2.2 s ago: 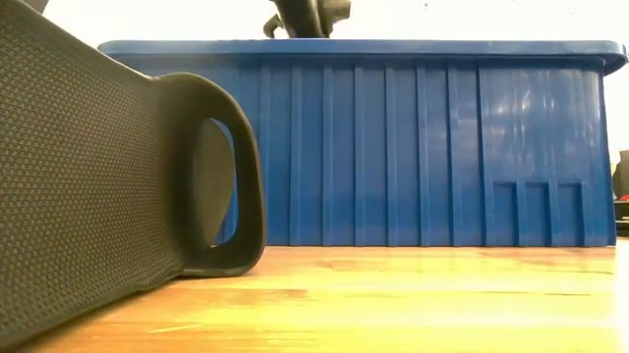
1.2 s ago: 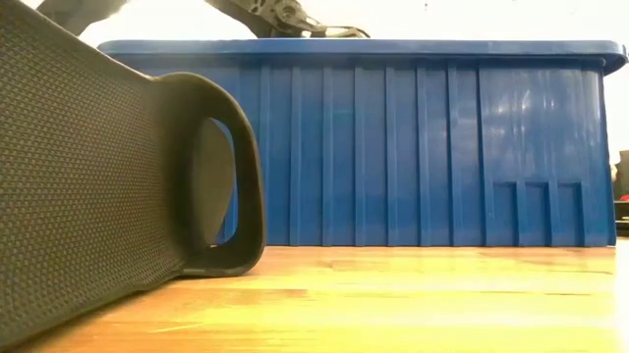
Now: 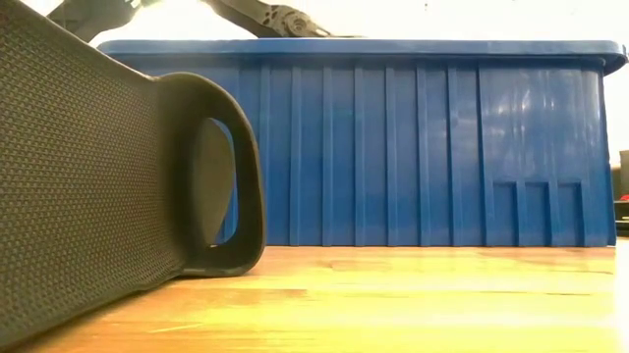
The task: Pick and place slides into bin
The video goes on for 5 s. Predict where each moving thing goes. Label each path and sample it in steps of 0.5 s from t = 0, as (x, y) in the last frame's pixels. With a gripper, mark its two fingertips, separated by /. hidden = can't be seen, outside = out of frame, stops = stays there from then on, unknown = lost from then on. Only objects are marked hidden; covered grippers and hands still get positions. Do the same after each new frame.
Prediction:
left gripper: (364, 190)/(344, 192) (378, 175)/(349, 176) (378, 158)/(349, 162) (369, 147)/(339, 151) (344, 116)/(319, 122) (388, 64)/(344, 71) outside outside outside outside outside

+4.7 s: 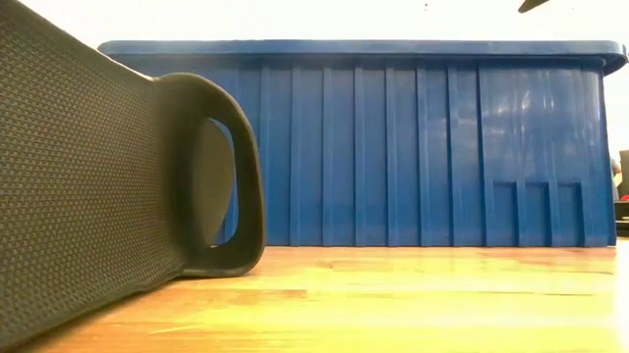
black slide sandal: (113, 175) (113, 175) (113, 175) (113, 175) (117, 171) (86, 211) (79, 223) stops
left gripper: outside outside outside (72, 14)/(26, 32) (160, 86)/(123, 97) outside outside (259, 83)/(248, 88) (268, 127)/(255, 132) (278, 186)/(262, 189) (278, 182)/(259, 186)
right gripper: (520, 12)/(509, 0) (519, 12)/(508, 0) (518, 12)/(508, 0) (516, 13)/(505, 1) (515, 13)/(504, 1) (514, 14)/(503, 2) (510, 16)/(498, 4) (508, 17)/(494, 5) stops

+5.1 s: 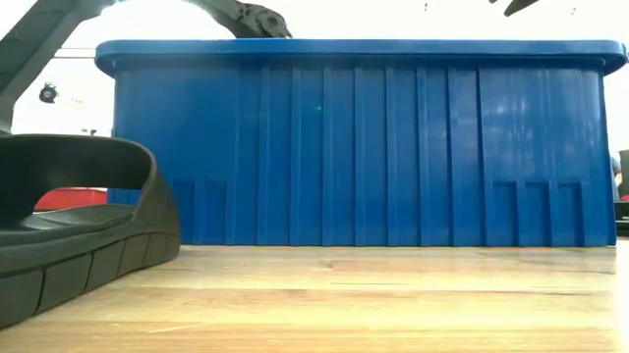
black slide sandal: (79, 224) (79, 224) (79, 224) (79, 224) (79, 224) (88, 124) (130, 36) (266, 2) hidden hidden hidden
left gripper: (277, 178)/(258, 182) (255, 61)/(240, 69) outside (86, 83)/(98, 54) (67, 215)/(116, 172) (92, 109)/(125, 87) (113, 24)/(133, 20) outside outside (251, 184)/(241, 186) (247, 161)/(236, 164)
right gripper: (506, 15)/(491, 2) (505, 15)/(490, 2) (504, 15)/(488, 2) (495, 19)/(479, 7) (486, 24)/(470, 15) (488, 24)/(471, 14) (489, 23)/(473, 14) stops

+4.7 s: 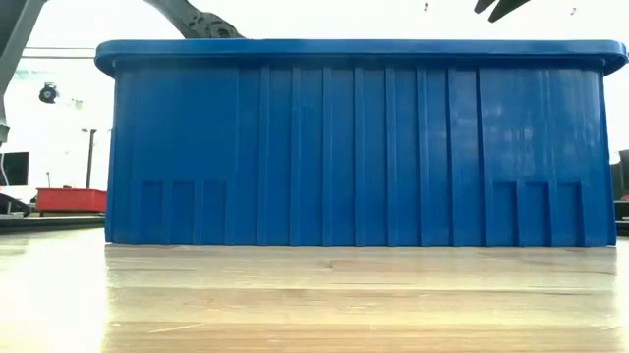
left gripper: (251, 184)/(241, 186) (245, 145)/(232, 149) (239, 107)/(223, 112) (236, 83)/(218, 90) outside outside outside (146, 21)/(143, 24) (150, 26)/(146, 28) (152, 28)/(148, 30) (155, 34)/(151, 36)
right gripper: (490, 21)/(477, 12) (490, 21)/(477, 12) (490, 21)/(477, 12) (490, 21)/(477, 12) outside outside outside outside (461, 4)/(457, 0) outside (405, 23)/(407, 18)

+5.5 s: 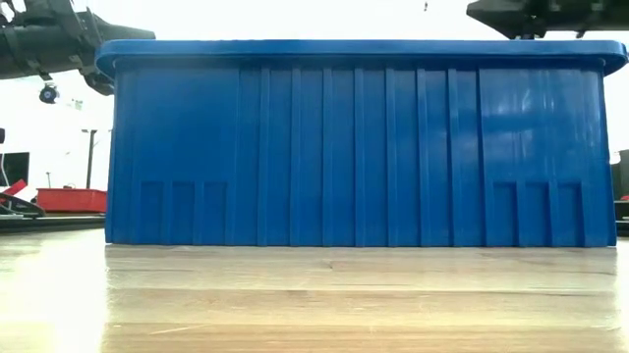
right gripper: (467, 12)/(469, 7) (509, 14)/(512, 9) (506, 23)/(510, 17) (505, 28)/(509, 21) stops

